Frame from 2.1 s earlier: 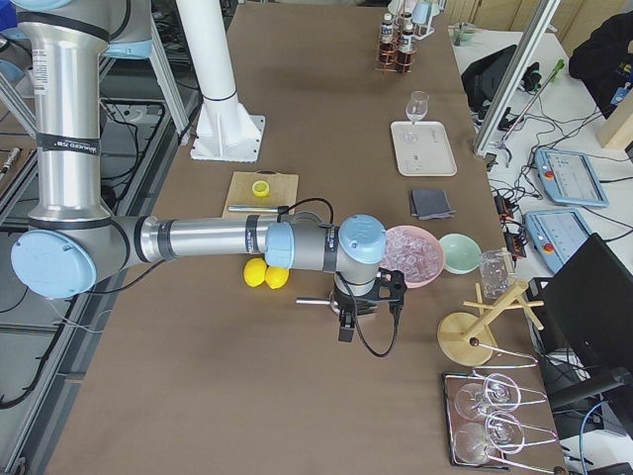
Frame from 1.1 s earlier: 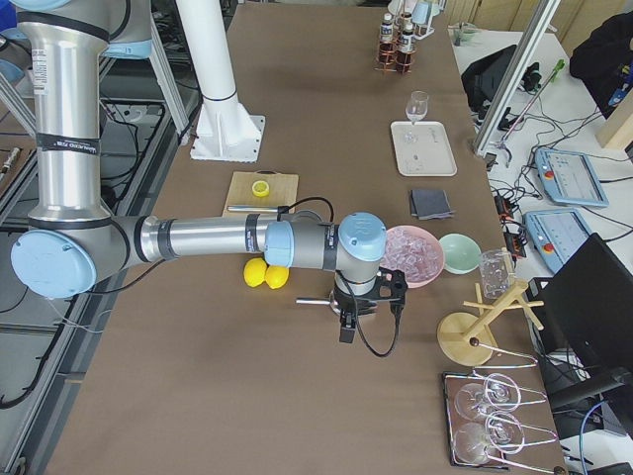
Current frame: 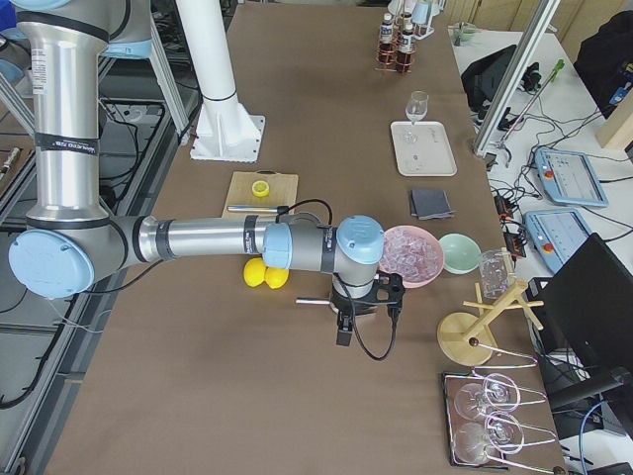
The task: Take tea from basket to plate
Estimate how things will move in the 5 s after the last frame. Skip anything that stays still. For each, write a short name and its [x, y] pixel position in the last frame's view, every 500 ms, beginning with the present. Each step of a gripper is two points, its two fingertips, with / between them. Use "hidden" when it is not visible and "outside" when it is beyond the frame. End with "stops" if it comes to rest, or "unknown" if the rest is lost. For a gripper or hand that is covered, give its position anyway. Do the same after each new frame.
robot's left gripper: outside outside outside outside outside outside outside outside outside [396, 2]/[409, 3] [401, 0]/[406, 0]
robot's right gripper: [347, 305]/[343, 340] [347, 306]/[343, 340] [346, 306]/[343, 341] [346, 306]/[343, 341] [347, 305]/[344, 340] [348, 306]/[344, 340] [348, 305]/[344, 340] [348, 304]/[345, 338] [357, 286]/[357, 319] [373, 239]/[378, 270] [376, 194]/[386, 221]

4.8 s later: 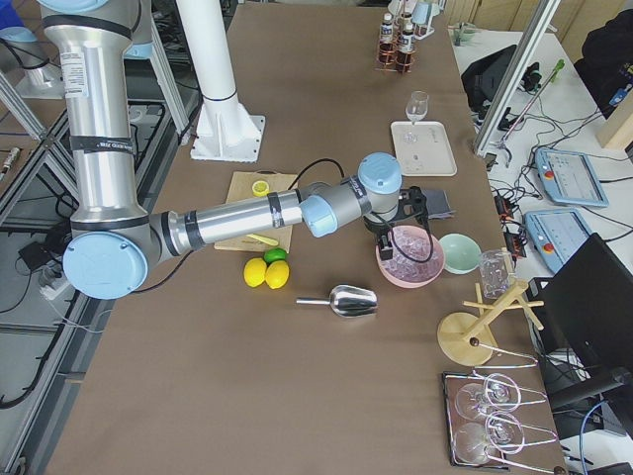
tea bottle with white cap: [405, 48] [404, 45] [388, 59] [371, 75] [357, 92] [345, 110] [333, 128] [332, 134] [330, 135] stops
copper wire basket: [396, 49] [392, 44] [375, 57] [357, 71] [342, 87] [330, 103] [318, 119] [317, 126] stops
tea bottle with white cap: [386, 40] [381, 34] [364, 48] [347, 63] [332, 79] [321, 95] [309, 111] [306, 118] [305, 119] [305, 120] hidden
tea bottle with white cap: [405, 38] [398, 29] [383, 42] [367, 56] [355, 71] [344, 87] [334, 102] [329, 107] stops
robot's left gripper: [400, 3]/[406, 3] outside [382, 2]/[387, 2] [360, 23]/[365, 24] [340, 45]/[346, 45] [333, 53]/[339, 53] [323, 73]/[329, 74] [322, 82]/[328, 83] [319, 84]/[324, 85] stops
robot's right gripper: [376, 213]/[386, 241] [371, 161]/[381, 187] [347, 125]/[362, 146] [337, 130]/[359, 142] [337, 149]/[359, 158] [335, 156]/[357, 164] [333, 157]/[356, 166] [332, 157]/[354, 166] [332, 153]/[354, 162] [328, 132]/[352, 139] [319, 115]/[342, 123]

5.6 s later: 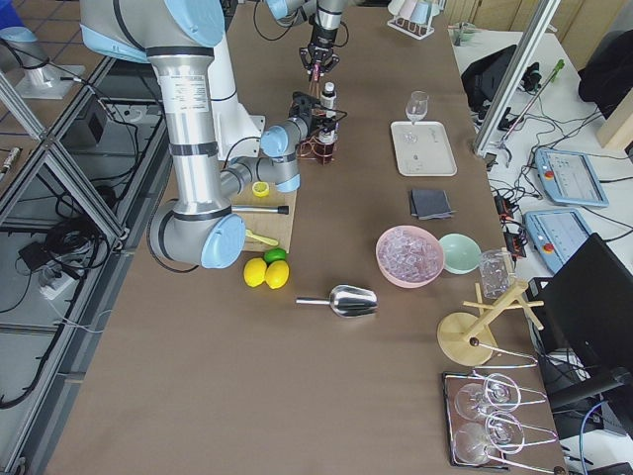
tea bottle with white cap: [325, 138] [325, 138] [325, 138] [327, 137] [329, 136] [330, 134] [329, 123] [329, 112] [340, 117] [361, 124] [391, 130]
copper wire basket: [313, 130] [313, 130] [313, 130] [313, 130] [313, 130] [314, 130] [314, 130] [314, 130] [314, 129] [321, 117] [338, 92]
tea bottle with white cap: [326, 109] [326, 109] [326, 109] [326, 109] [325, 109] [324, 109] hidden hidden hidden [331, 98] [347, 75]
robot's left gripper: [312, 83]/[318, 84] [311, 84]/[316, 85] [311, 84]/[316, 85] [311, 84]/[316, 85] [307, 86]/[313, 87] [305, 86]/[311, 88] [305, 86]/[310, 87] [305, 85]/[311, 86] [305, 82]/[310, 83] [305, 83]/[310, 84] [324, 57]/[329, 58]
robot's right gripper: [313, 108]/[335, 117] [316, 109]/[337, 118] [322, 107]/[341, 115] [326, 110]/[340, 116] [331, 112]/[339, 116] [333, 111]/[341, 114] [331, 98]/[339, 101] [331, 81]/[339, 84] [338, 81]/[346, 84] [365, 100]/[373, 103] [399, 109]/[406, 113]

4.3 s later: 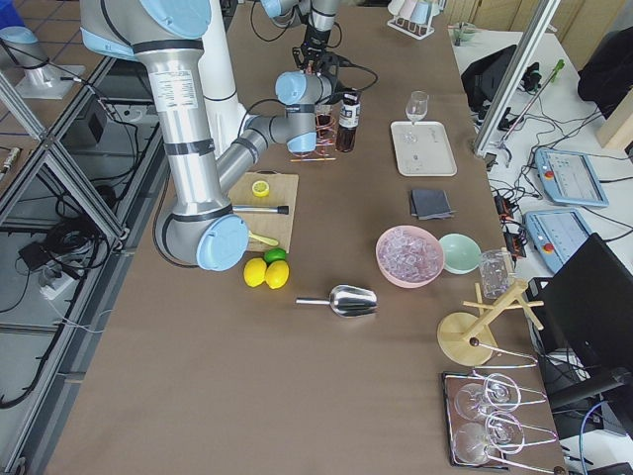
tea bottle with white cap: [348, 122] [378, 128] [407, 134] [428, 138] [429, 138] [431, 138] [430, 140] [427, 140] stops
copper wire basket: [314, 129] [331, 103] [348, 78] [364, 58] [381, 48] [397, 37] [399, 41] [395, 49] stops
tea bottle with white cap: hidden hidden hidden [354, 49] [371, 40] [387, 30] [389, 33] [386, 41] stops
tea bottle with white cap: [323, 109] [340, 85] [357, 61] [373, 43] [390, 35] [407, 27] [409, 31] [405, 39] stops
robot's left gripper: [305, 82]/[310, 84] [313, 74]/[318, 75] [341, 32]/[346, 32] outside outside outside outside outside outside outside outside
robot's right gripper: [351, 90]/[359, 93] [384, 107]/[392, 110] [420, 112]/[427, 116] [454, 104]/[461, 109] [458, 106]/[464, 111] [444, 114]/[450, 119] [437, 117]/[442, 123] [435, 119]/[440, 125] [427, 114]/[441, 128] [420, 108]/[435, 122] [404, 119]/[420, 134]

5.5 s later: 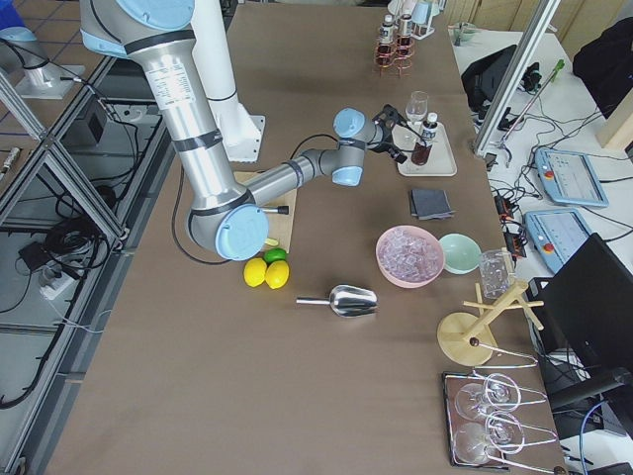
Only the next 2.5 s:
robot's right gripper: [388, 145]/[404, 161] [388, 192]/[400, 214] [356, 262]/[360, 289] [344, 294]/[340, 324] [335, 317]/[325, 349] [332, 322]/[322, 354]

